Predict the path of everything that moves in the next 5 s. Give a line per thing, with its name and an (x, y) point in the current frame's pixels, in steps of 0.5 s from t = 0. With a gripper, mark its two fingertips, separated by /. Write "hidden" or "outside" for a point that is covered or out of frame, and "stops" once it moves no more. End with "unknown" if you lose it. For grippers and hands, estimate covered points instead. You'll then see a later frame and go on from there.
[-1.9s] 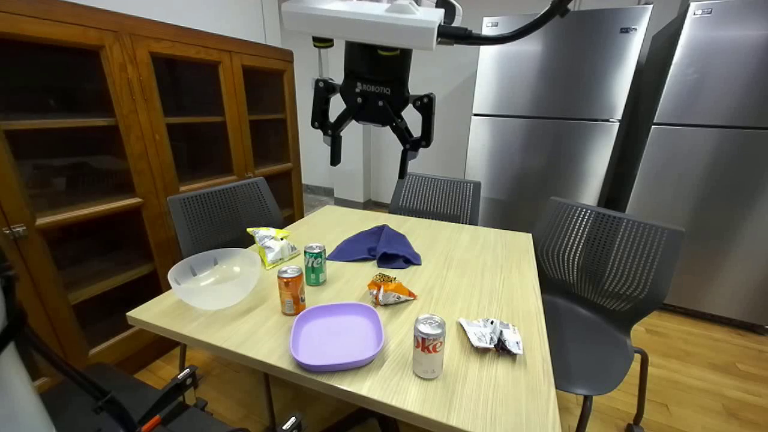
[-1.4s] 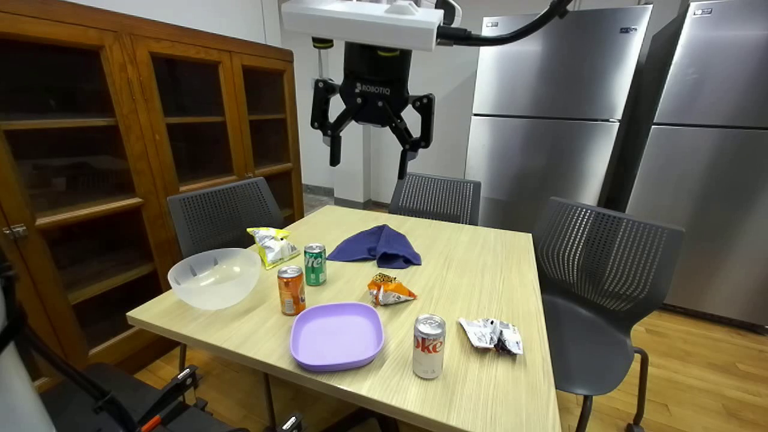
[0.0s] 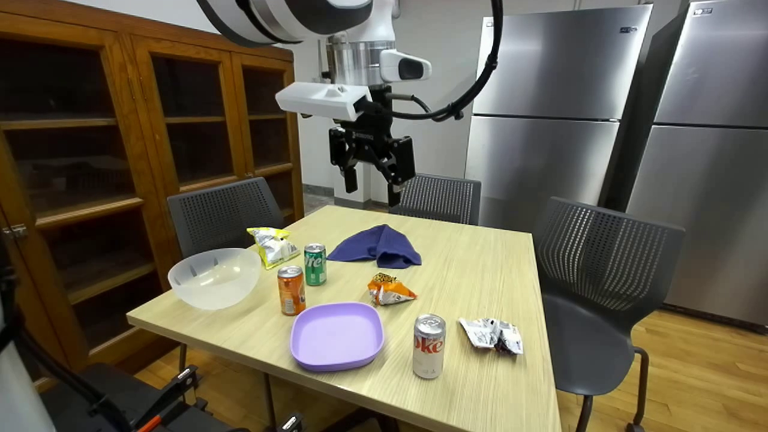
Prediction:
gripper: (395, 204)/(353, 193) (391, 220)/(358, 206) (389, 230)/(363, 214) (392, 241)/(370, 224) (391, 248)/(373, 231) (392, 248)/(374, 231) (389, 256)/(375, 238) (383, 264)/(375, 246) (385, 275)/(381, 257) stops

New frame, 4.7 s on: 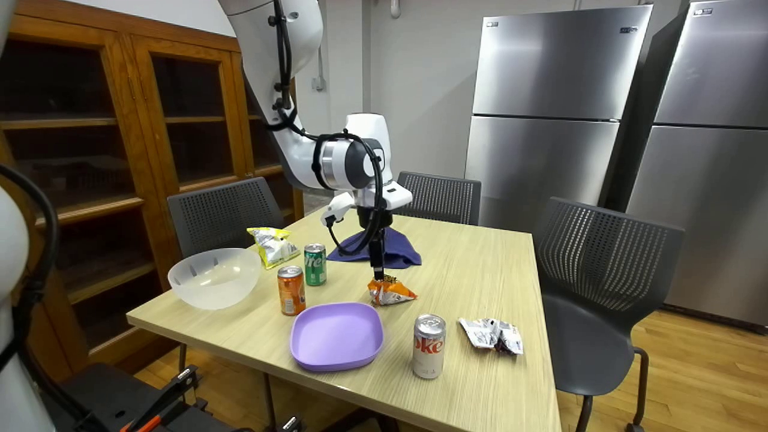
orange Cheetos bag: (389, 290) (389, 290) (389, 290) (389, 290) (390, 288) (390, 286) (388, 278) (380, 255) (365, 233) (334, 215) (296, 212)
gripper: (381, 278)/(381, 260) (383, 280)/(384, 262) (385, 280)/(387, 262) (387, 281)/(388, 267) (388, 278)/(388, 274) (388, 277)/(388, 276) (385, 268)/(385, 268) (379, 245)/(379, 245) (360, 223)/(360, 223) (331, 204)/(331, 204) (289, 201)/(289, 201)

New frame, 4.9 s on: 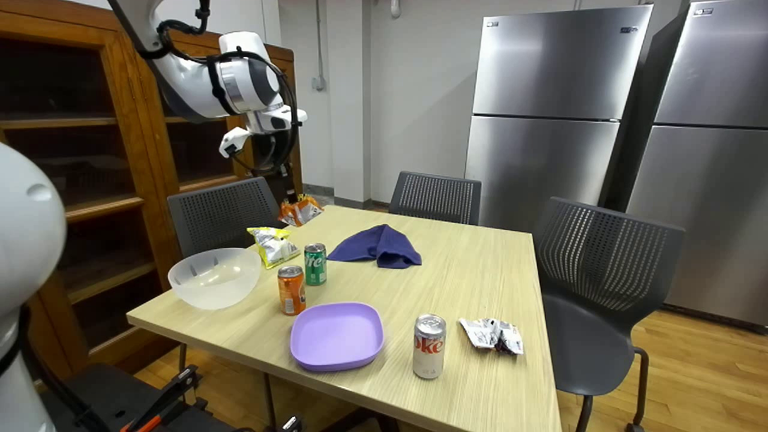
orange Cheetos bag: (300, 210) (273, 222) (247, 234) (228, 248) (224, 264) (222, 275) stops
gripper: (294, 200)/(294, 200) (257, 205)/(257, 205) (232, 218)/(232, 218) (227, 238)/(227, 238) (224, 256)/(224, 256) (224, 261)/(223, 261) (231, 251)/(217, 249) (244, 230)/(221, 226) (259, 222)/(233, 219) (271, 218)/(247, 216) (276, 221)/(255, 217)

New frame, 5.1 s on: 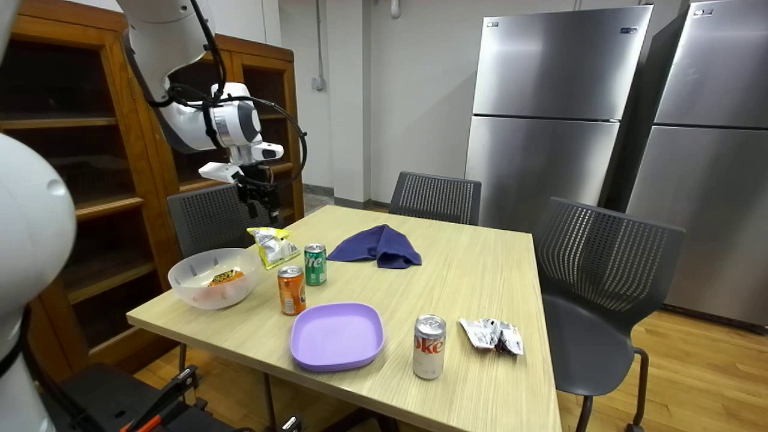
yellow chip bag: (274, 246) (274, 246) (274, 246) (274, 246) (274, 246) (274, 246) (272, 245) (271, 244) (269, 243) (267, 233) (262, 225)
gripper: (276, 222)/(255, 217) (269, 230)/(256, 222) (270, 234)/(263, 224) (271, 235)/(266, 225) (272, 238)/(267, 228) (274, 243)/(271, 235) (273, 242)/(273, 240) (273, 241)/(273, 241) (273, 236)/(273, 236) (273, 224)/(273, 223) (269, 214)/(269, 214)

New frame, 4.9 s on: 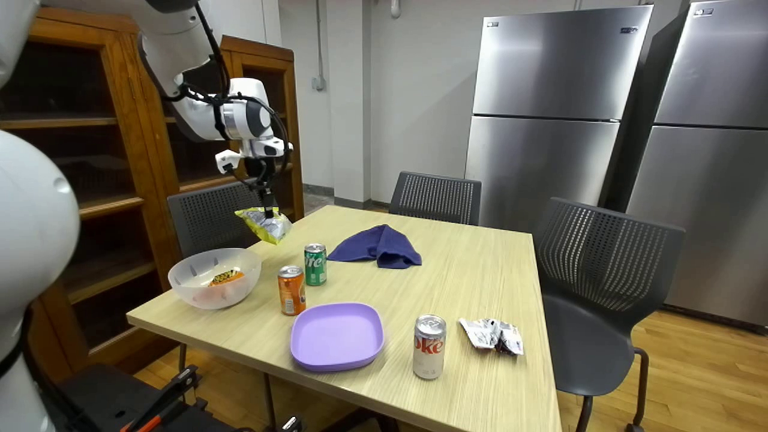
yellow chip bag: (265, 224) (254, 228) (242, 231) (230, 236) (219, 246) (213, 256) (211, 262) (205, 268) stops
gripper: (270, 216)/(270, 216) (263, 212)/(263, 212) (251, 219)/(251, 219) (237, 222)/(236, 222) (224, 232)/(224, 232) (221, 243)/(220, 243) (219, 248)/(218, 248) (228, 244)/(211, 242) (239, 233)/(212, 229) (253, 222)/(228, 218) (271, 217)/(246, 212)

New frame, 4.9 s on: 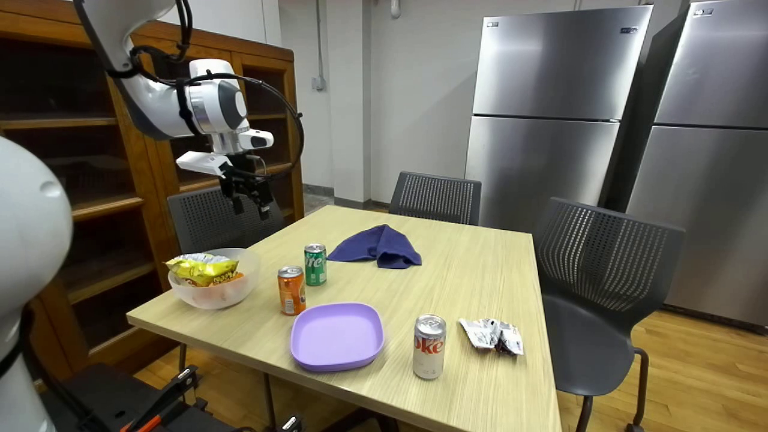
green Sprite can: (314, 265) (314, 265) (314, 265) (314, 265) (314, 265) (314, 265) (315, 264) (317, 263) (319, 262) (328, 254) (338, 245)
gripper: (266, 217)/(241, 213) (285, 217)/(262, 212) (304, 223)/(281, 217) (311, 232)/(289, 225) (313, 247)/(292, 239) (316, 251)/(297, 242) (322, 253)/(303, 244) (323, 256)/(310, 250) (326, 253)/(315, 247) (337, 240)/(325, 235) (347, 235)/(336, 228)

